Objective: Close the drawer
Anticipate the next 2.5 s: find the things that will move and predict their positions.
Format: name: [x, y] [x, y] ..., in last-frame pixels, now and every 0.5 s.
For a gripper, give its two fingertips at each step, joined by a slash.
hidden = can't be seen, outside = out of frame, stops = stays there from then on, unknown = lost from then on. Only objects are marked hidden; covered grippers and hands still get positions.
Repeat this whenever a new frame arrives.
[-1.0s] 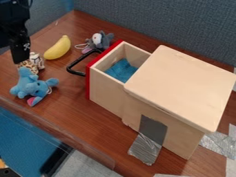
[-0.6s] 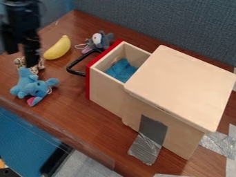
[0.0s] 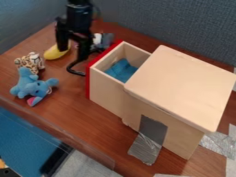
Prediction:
wooden drawer with red front: [119, 77] [120, 78] [125, 81] [142, 91] [151, 96] [154, 98]
black robot gripper: [82, 61]/[63, 51] [91, 66]/[76, 57] [89, 71]/[80, 66] [101, 79]/[95, 75] [109, 82]/[102, 79] [112, 84]/[105, 81]

